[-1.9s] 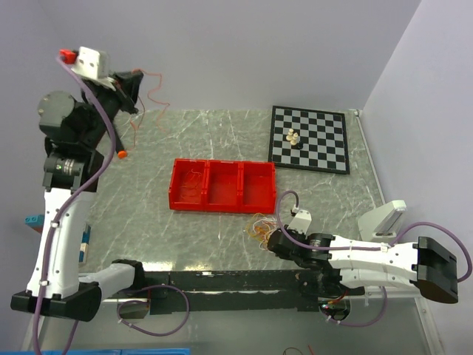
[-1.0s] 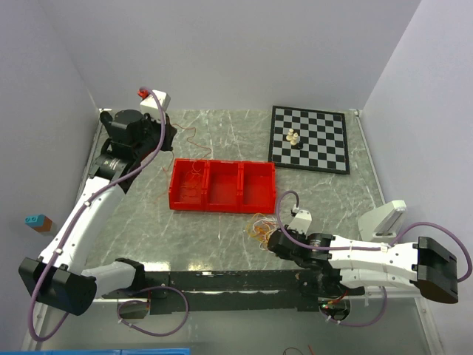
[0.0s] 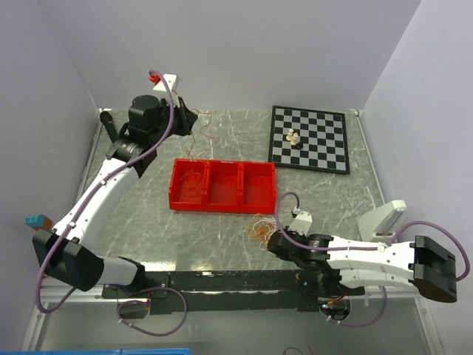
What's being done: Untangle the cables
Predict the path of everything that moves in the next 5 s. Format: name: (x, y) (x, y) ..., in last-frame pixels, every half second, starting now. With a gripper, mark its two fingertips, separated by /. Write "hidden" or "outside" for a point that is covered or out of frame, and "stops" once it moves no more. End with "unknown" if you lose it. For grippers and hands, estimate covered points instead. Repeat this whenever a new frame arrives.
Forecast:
orange cable: (200, 137) (193, 153) (190, 146) (187, 153) (177, 149) (174, 142) (189, 141) (189, 142) (192, 143) (194, 139) (196, 139)
robot's left gripper: (197, 116)/(197, 116) (187, 142)/(187, 142) (187, 123)/(187, 123) (189, 127)/(189, 127) (181, 122)/(181, 122) (176, 115)/(176, 115) (182, 118)/(182, 118) (186, 113)/(186, 113) (190, 127)/(190, 127) (196, 114)/(196, 114) (198, 118)/(198, 118)
robot's right gripper: (280, 248)/(280, 248) (280, 248)/(280, 248) (255, 225)/(275, 223) (230, 182)/(253, 172) (193, 157)/(213, 143) (194, 148)/(194, 148) (193, 168)/(193, 168) (192, 176)/(192, 176) (189, 176)/(189, 176) (189, 175)/(193, 173) (186, 170)/(195, 166)

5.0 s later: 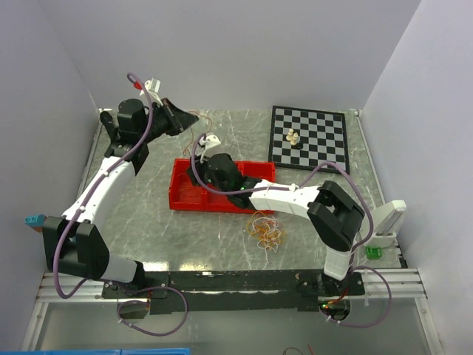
orange cable: (196, 139) (192, 153) (186, 157) (186, 174) (187, 179) (192, 187) (192, 188) (192, 189) (190, 189) stops
robot's left gripper: (198, 118)/(198, 118) (193, 131)/(193, 131) (181, 135)/(181, 135) (186, 152)/(186, 152) (184, 159)/(184, 159) (197, 170)/(197, 170) (195, 172)/(195, 172) (194, 170)/(201, 171) (181, 151)/(200, 153) (172, 147)/(181, 150) (156, 150)/(163, 150)
robot's right gripper: (186, 170)/(195, 166) (184, 166)/(191, 163) (190, 177)/(190, 177) (181, 184)/(200, 178) (199, 188)/(215, 184) (224, 172)/(233, 172) (218, 169)/(229, 169) (214, 172)/(224, 172) (212, 173)/(224, 173) (209, 179)/(221, 178) (180, 218)/(195, 204)

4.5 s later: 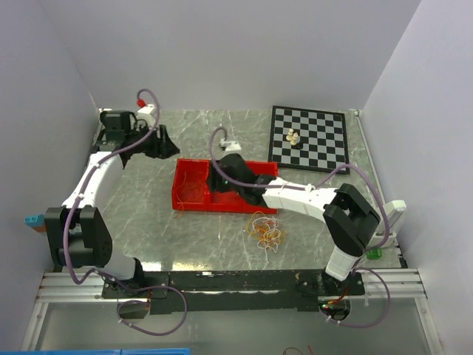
robot's left gripper: (170, 148)/(179, 150) (156, 150)/(163, 150) (155, 150)/(162, 150) (154, 149)/(162, 150) (154, 149)/(161, 150) (153, 150)/(160, 150) stops
robot's right gripper: (206, 182)/(219, 179) (178, 218)/(193, 204) (170, 221)/(181, 212) (176, 212)/(178, 210) (186, 197)/(186, 197) (180, 201)/(191, 196) (175, 200)/(182, 196) (178, 199)/(180, 199) (182, 195)/(182, 195) (193, 175)/(193, 175) (189, 186)/(189, 186)

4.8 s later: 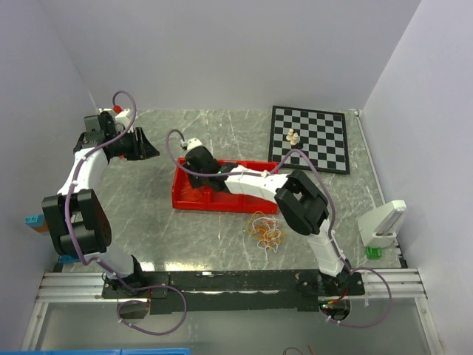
orange cable: (192, 187) (193, 187) (193, 188) (194, 188) (194, 188) (194, 188) (169, 180) stops
red three-compartment bin: (225, 186) (226, 186) (227, 186) (228, 186) (228, 186) (228, 186) (201, 181) stops
yellow cable: (265, 231) (265, 231) (265, 231) (265, 231) (265, 231) (265, 231) (265, 231) (265, 231) (259, 236) (254, 237) (253, 237)
white cable: (267, 235) (267, 235) (267, 235) (267, 235) (267, 235) (267, 235) (267, 235) (267, 235) (259, 239) (254, 237) (253, 237)
orange cable: (268, 233) (268, 233) (268, 233) (268, 233) (268, 233) (268, 233) (268, 233) (268, 233) (260, 236) (255, 237) (255, 237)
robot's left gripper: (153, 153)/(159, 153) (153, 154)/(160, 154) (153, 153)/(159, 153) (181, 156)/(189, 158) (185, 165)/(195, 168) (189, 159)/(199, 164) (188, 158)/(198, 164) (217, 176)/(224, 186) (220, 191)/(224, 204) (225, 211)/(227, 224) (230, 225)/(232, 235)
robot's right gripper: (191, 179)/(191, 179) (188, 189)/(188, 189) (182, 187)/(194, 182) (216, 171)/(234, 168) (275, 178)/(294, 183) (264, 185)/(280, 189) (234, 182)/(251, 183) (249, 178)/(270, 183) (254, 223)/(272, 228) (243, 217)/(260, 221) (265, 221)/(283, 227)

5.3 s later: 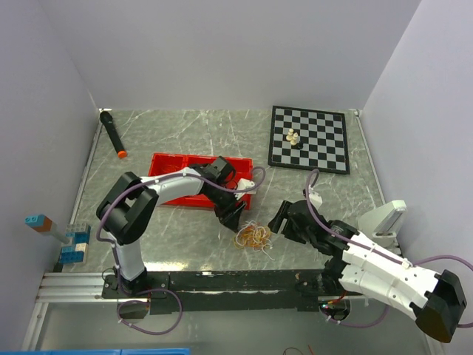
yellow cable: (253, 237) (250, 236) (247, 234) (244, 233) (242, 231) (232, 217) (204, 180) (177, 142) (142, 87) (194, 144) (207, 168)
white cable: (253, 237) (252, 236) (250, 236) (248, 235) (247, 234) (252, 230) (260, 235) (256, 246) (247, 246) (245, 237) (246, 235)
orange cable: (255, 237) (253, 236) (251, 234) (249, 234) (248, 233) (251, 229) (260, 238) (259, 252) (255, 252) (251, 242) (250, 239)
robot's left gripper: (235, 224)/(238, 231) (238, 228)/(238, 228) (223, 222)/(223, 222) (216, 223)/(216, 223) (216, 222)/(216, 222) (205, 193)/(205, 193) (174, 158)/(174, 158) (114, 89)/(114, 89) (105, 58)/(105, 58) (178, 125)/(178, 125) (195, 152)/(195, 152)
robot's right gripper: (270, 225)/(287, 232) (269, 233)/(285, 239) (268, 235)/(278, 238) (263, 248)/(272, 248) (261, 242)/(263, 242) (272, 237)/(272, 237) (292, 239)/(292, 239) (287, 255)/(287, 255) (284, 256)/(284, 256) (269, 237)/(269, 237) (266, 237)/(266, 237)

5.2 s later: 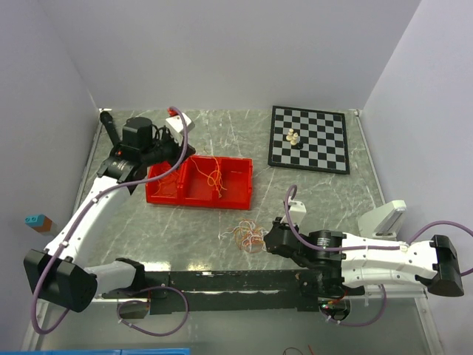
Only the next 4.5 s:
yellow cable: (211, 174) (209, 136) (201, 165) (202, 163) (203, 178) (202, 183) stops
robot's left gripper: (195, 151)/(195, 151) (188, 112)/(188, 112) (190, 139)/(190, 139) (188, 141)/(188, 141) (201, 164)/(201, 164) (201, 177)/(204, 179) (210, 156)/(218, 168) (228, 220)/(230, 232) (236, 225)/(237, 238) (239, 228)/(239, 242)

